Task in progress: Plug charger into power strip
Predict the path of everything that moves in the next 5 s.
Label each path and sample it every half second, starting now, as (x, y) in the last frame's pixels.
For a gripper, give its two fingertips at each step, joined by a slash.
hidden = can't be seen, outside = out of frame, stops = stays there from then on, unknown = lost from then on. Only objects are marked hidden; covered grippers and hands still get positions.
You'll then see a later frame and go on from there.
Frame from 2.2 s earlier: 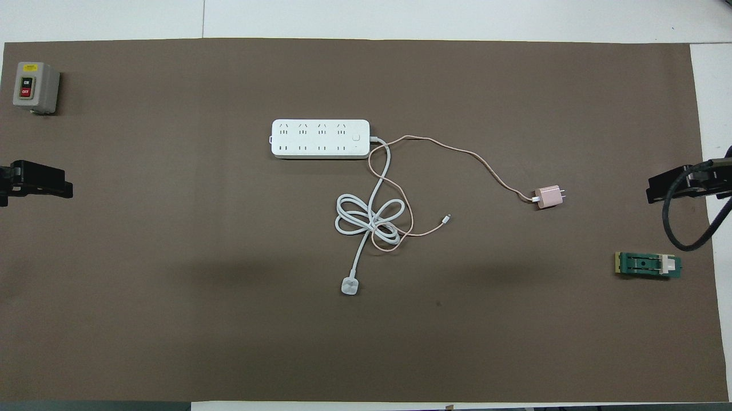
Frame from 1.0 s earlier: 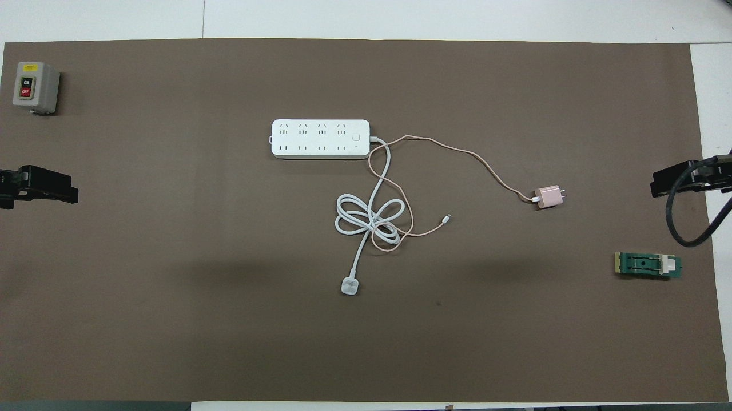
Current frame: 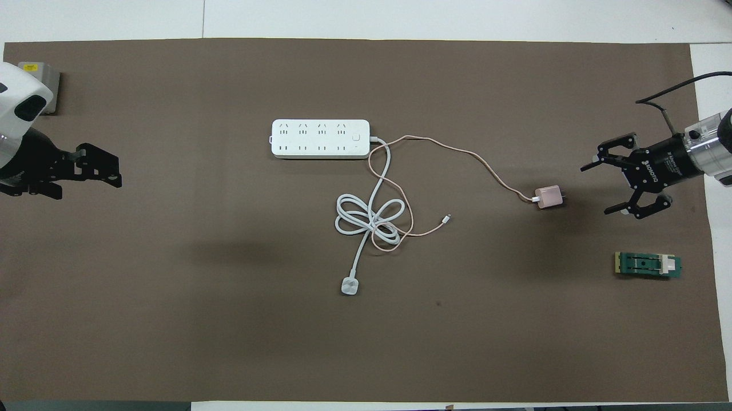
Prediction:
pink charger: (549, 196) (549, 196) (549, 196) (549, 196) (549, 196) (545, 191) (515, 161) (451, 135) (392, 122) (341, 123) (310, 134)
robot's left gripper: (116, 181)/(59, 192) (120, 164)/(64, 173) (144, 161)/(91, 169) (205, 141)/(171, 158) (235, 113)/(224, 133) (256, 107)/(259, 122) (266, 128)/(274, 138) (261, 131)/(271, 146) (270, 126)/(280, 143) (285, 120)/(293, 138) (285, 119)/(293, 137)
robot's right gripper: (606, 210)/(583, 171) (583, 210)/(567, 172) (565, 215)/(551, 178) (560, 214)/(546, 177) (549, 208)/(540, 181) (544, 201)/(537, 182) (506, 167)/(501, 146) (435, 140)/(432, 118) (360, 130)/(362, 108) (324, 140)/(325, 118) (310, 146)/(310, 124)

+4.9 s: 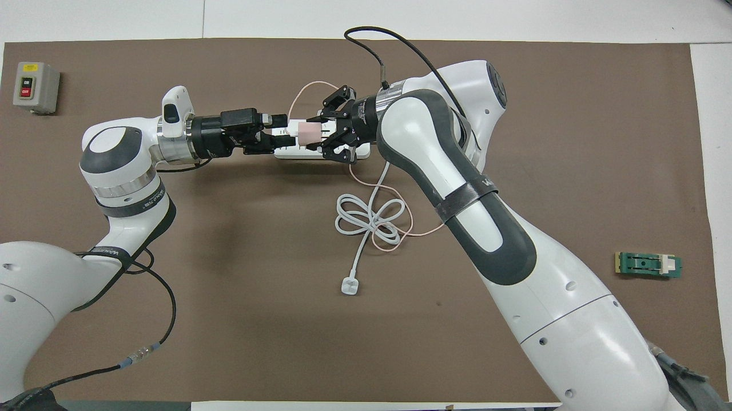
pink charger: (310, 134) (307, 133) (302, 131) (296, 132) (296, 132) (295, 132) (291, 131) (278, 129) (246, 136) (199, 150) (166, 156)
robot's left gripper: (285, 119)/(293, 137) (284, 119)/(292, 137) (284, 120)/(292, 138) (295, 128)/(297, 134) (294, 128)/(296, 133) (294, 128)/(296, 132) (292, 127)/(294, 132) (277, 124)/(277, 129) (250, 134)/(247, 140) (197, 149)/(191, 156) (175, 152)/(163, 158)
robot's right gripper: (310, 146)/(310, 124) (307, 145)/(308, 123) (301, 143)/(301, 121) (297, 145)/(297, 122) (296, 145)/(296, 122) (296, 155)/(297, 110) (332, 125)/(336, 79) (421, 93)/(427, 45) (482, 94)/(479, 40) (563, 121)/(529, 79) (650, 119)/(593, 111)

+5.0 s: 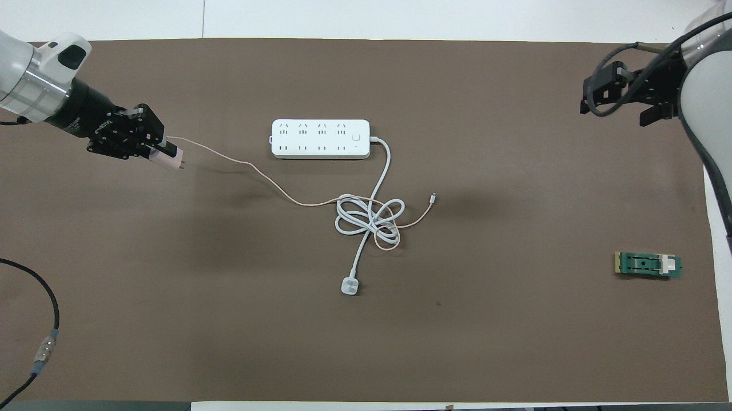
pink charger: (167, 156) (160, 145) (146, 141) (133, 146) (120, 129) (148, 116) (177, 118) (218, 124) (282, 137) stops
robot's left gripper: (174, 152)/(163, 158) (149, 134)/(137, 141) (153, 134)/(141, 145) (123, 134)/(110, 145) (117, 123)/(107, 137) (157, 111)/(153, 126) (192, 112)/(191, 126) (261, 123)/(261, 135) (278, 131)/(280, 143) (275, 134)/(277, 146) (274, 136)/(276, 148)
robot's right gripper: (645, 119)/(588, 109) (698, 167)/(635, 164) (693, 183)/(631, 180) (697, 176)/(634, 175) (704, 175)/(640, 176) (703, 177)/(639, 177) (699, 178)/(635, 179) stops

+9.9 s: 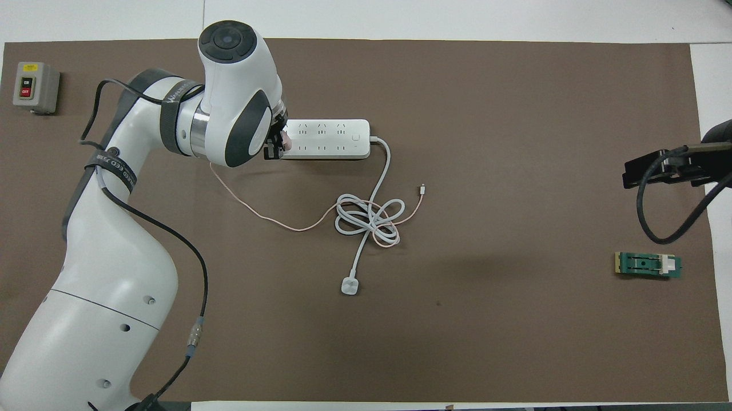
robot's left gripper: (278, 137)/(279, 148) (279, 137)/(279, 149) (280, 138)/(280, 150) (280, 138)/(280, 150) (281, 138)/(281, 150) (281, 139)/(281, 150) (279, 128)/(277, 166) (236, 114)/(226, 159) (124, 115)/(88, 157) (33, 139)/outside (22, 216)/outside

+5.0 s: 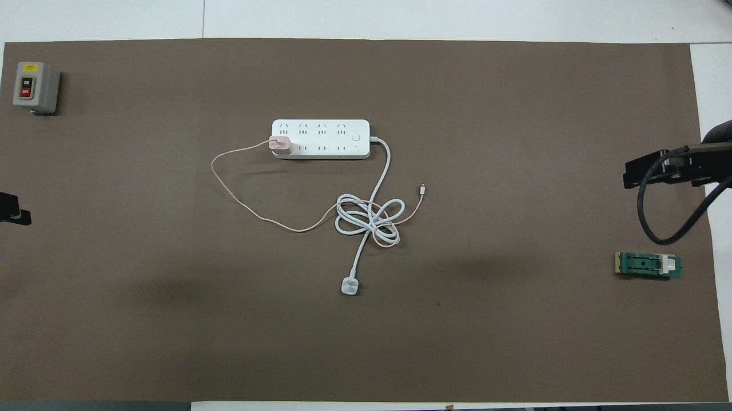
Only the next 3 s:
robot's left gripper: (22, 218)/outside (30, 210)/outside (28, 202)/outside outside (29, 190)/outside (45, 185)/outside (47, 186)/outside

